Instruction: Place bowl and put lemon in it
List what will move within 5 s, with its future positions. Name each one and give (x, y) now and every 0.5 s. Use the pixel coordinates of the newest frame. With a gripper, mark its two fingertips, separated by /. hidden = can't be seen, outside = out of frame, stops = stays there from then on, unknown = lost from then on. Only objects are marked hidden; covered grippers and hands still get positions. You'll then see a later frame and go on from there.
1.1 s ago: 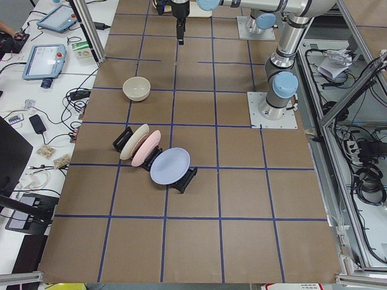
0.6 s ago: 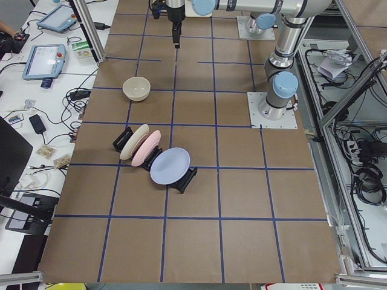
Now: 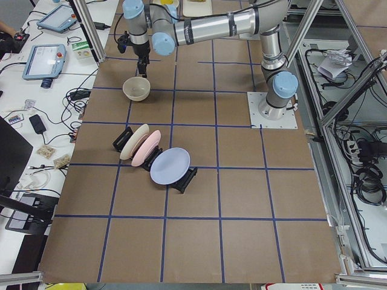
cream bowl: (137, 89) (137, 89) (137, 89) (139, 82) (142, 74) (145, 66) (161, 54) (170, 53) (173, 55) stops
left gripper: (145, 77)/(145, 72) (141, 91)/(141, 85) (137, 104)/(137, 97) (138, 99)/(139, 93) (141, 89)/(142, 84) (144, 78)/(145, 75) (160, 66)/(160, 63) (169, 65)/(169, 62) (172, 69)/(172, 64) (169, 58)/(169, 54) (175, 51)/(175, 47)

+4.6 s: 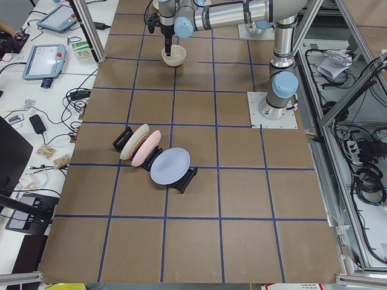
yellow lemon: hidden (171, 25) (171, 32) (173, 42) (175, 52) (175, 55) stops
left gripper: (168, 56)/(168, 52) (176, 50)/(176, 46) (180, 48)/(180, 44) (180, 48)/(180, 44) (180, 49)/(180, 45) (181, 48)/(181, 44) (182, 47)/(181, 42) (182, 48)/(181, 44) (181, 49)/(181, 45) (181, 47)/(180, 43) (180, 44)/(180, 40)
right gripper: outside (172, 30)/(172, 24) (173, 36)/(173, 30) (174, 46)/(174, 40) (176, 56)/(175, 50) (175, 57)/(175, 50) (175, 56)/(174, 49) outside outside outside outside

